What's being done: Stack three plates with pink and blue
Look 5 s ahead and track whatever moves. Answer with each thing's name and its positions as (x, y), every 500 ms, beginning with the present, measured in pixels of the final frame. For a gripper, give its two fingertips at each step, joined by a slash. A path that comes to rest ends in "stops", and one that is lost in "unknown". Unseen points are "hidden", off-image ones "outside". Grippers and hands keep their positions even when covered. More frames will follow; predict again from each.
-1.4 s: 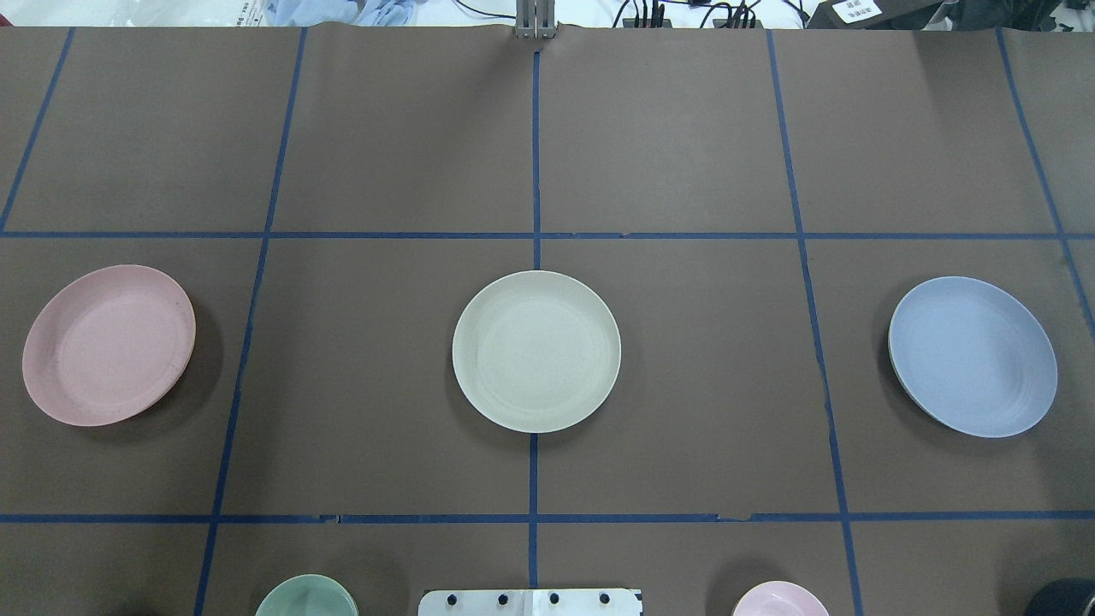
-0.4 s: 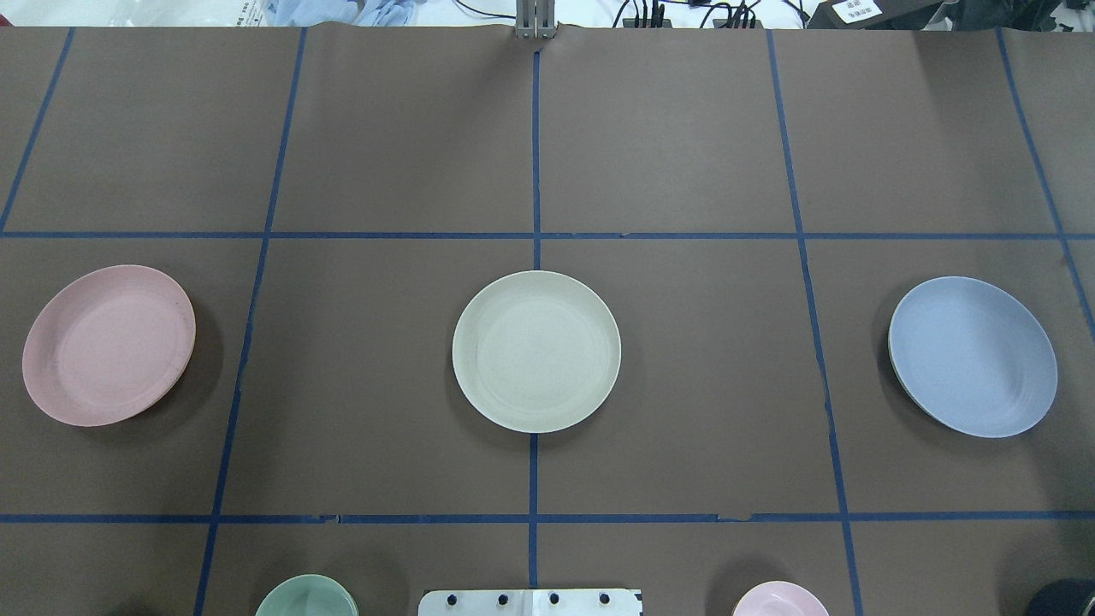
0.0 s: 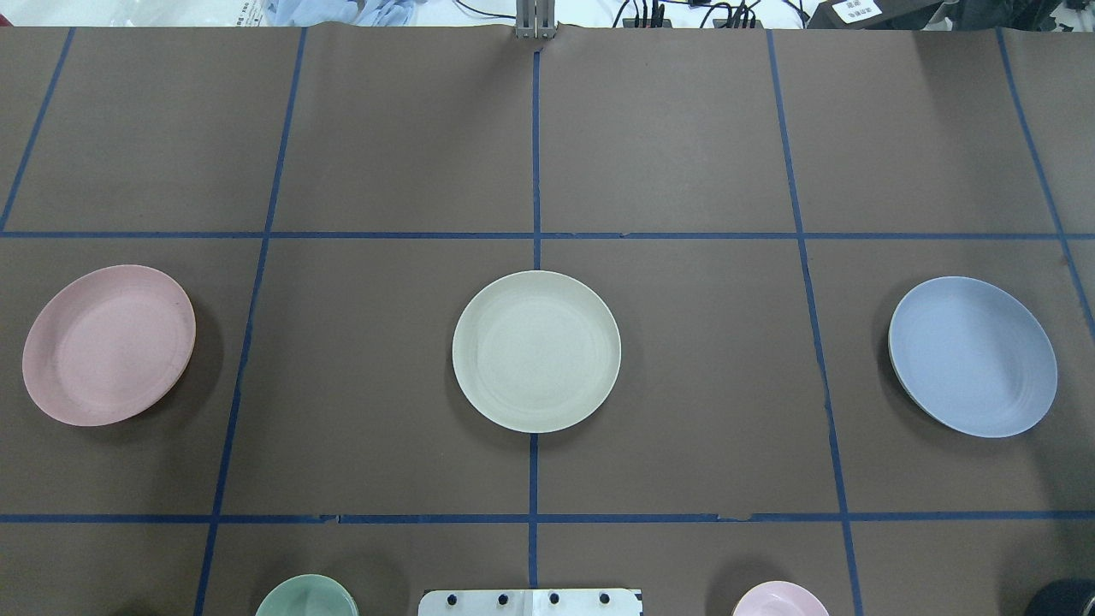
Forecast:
pink plate: (109, 344) (109, 344) (109, 344) (109, 344) (118, 349) (128, 354) (181, 309) (340, 260) (485, 302) (520, 332) (534, 331)
robot's left gripper: outside outside outside outside/(37, 334) (31, 336)/(55, 340) (53, 336)/(55, 337) (102, 294)/(105, 295) (259, 251)/(262, 251) (399, 304)/(401, 304) (440, 332)/(442, 332) (450, 333)/(453, 332)
robot's right gripper: outside outside (1086, 263)/outside stops

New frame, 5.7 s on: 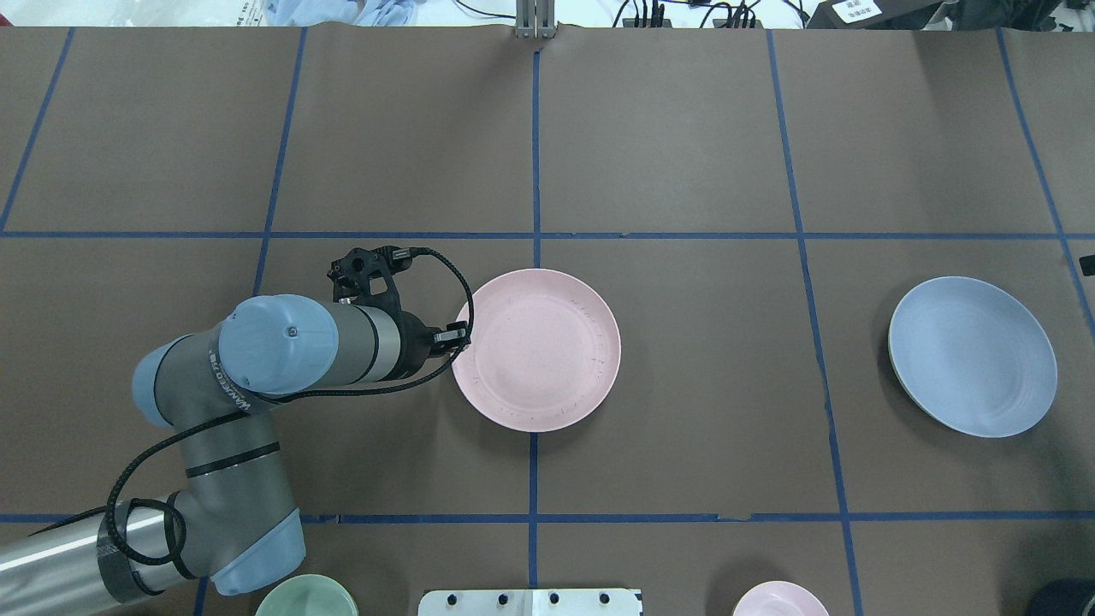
blue plate: (974, 356) (974, 356) (974, 356) (974, 356) (974, 356) (961, 363) (872, 319) (722, 260) (560, 301) (530, 346) (534, 350)
robot's left gripper: (448, 345)/(459, 343) (393, 332)/(451, 327) (251, 287)/(311, 300) (225, 281)/(285, 296) (226, 280)/(286, 295) (227, 279)/(287, 294) (173, 244)/(233, 266) outside/(10, 214) outside stops
robot's right gripper: (1085, 266)/outside (1078, 271)/outside (1029, 307)/(1087, 294) (1024, 342)/(1077, 331) (1034, 355)/(1064, 349) (1033, 343)/(1036, 342) (960, 292)/(962, 291) (795, 239)/(798, 239) (641, 295)/(644, 296) (610, 336)/(613, 336) (617, 342)/(620, 342)

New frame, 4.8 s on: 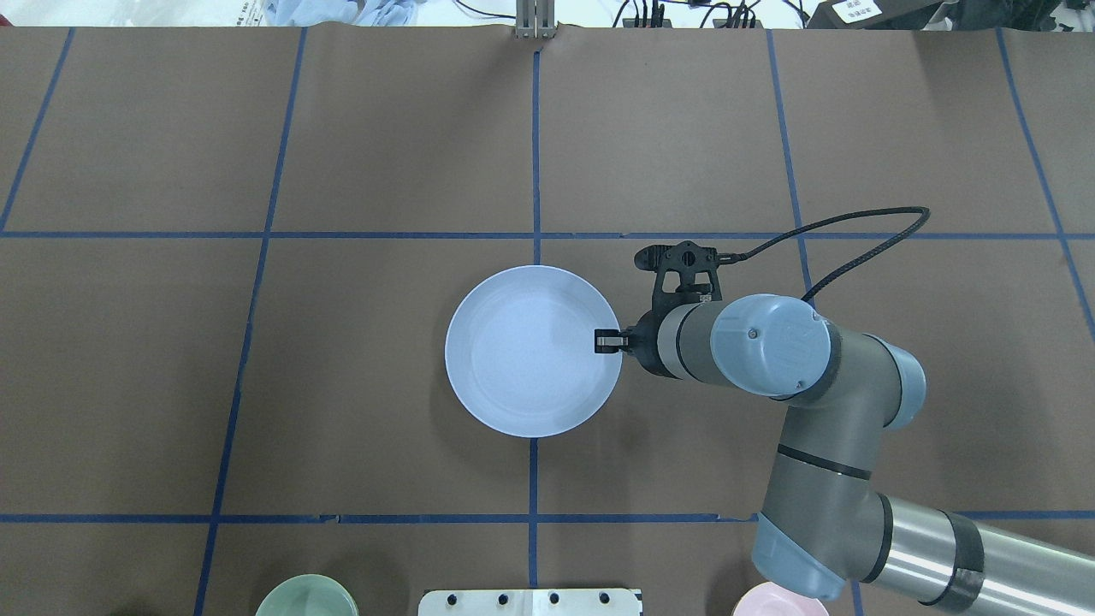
robot's right gripper: (615, 341)/(618, 341) (617, 341)/(621, 341) (609, 320)/(662, 321) (700, 235)/(768, 229) (893, 175)/(958, 154) (1061, 239)/outside outside outside stops

